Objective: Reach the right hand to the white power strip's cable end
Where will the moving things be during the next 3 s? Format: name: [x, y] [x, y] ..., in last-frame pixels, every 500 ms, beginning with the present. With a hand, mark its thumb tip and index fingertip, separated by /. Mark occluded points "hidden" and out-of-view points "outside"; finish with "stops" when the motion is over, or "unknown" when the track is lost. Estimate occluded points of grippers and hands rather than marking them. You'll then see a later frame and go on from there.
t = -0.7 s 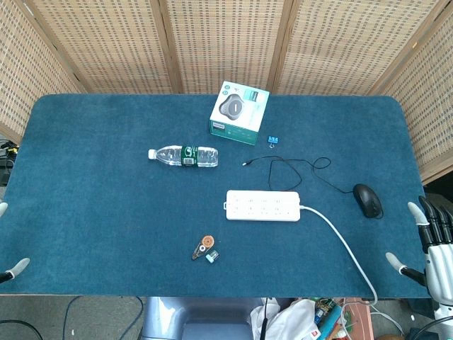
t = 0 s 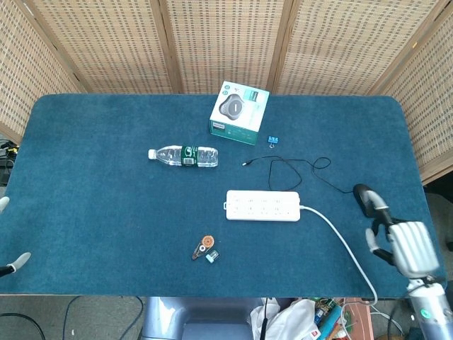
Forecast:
right hand: [368, 231]/[367, 193] [326, 225]/[309, 206] [305, 222]/[292, 207] [301, 219]/[290, 205] [300, 217]/[289, 205] [299, 217]/[288, 205] [297, 208]/[286, 193]

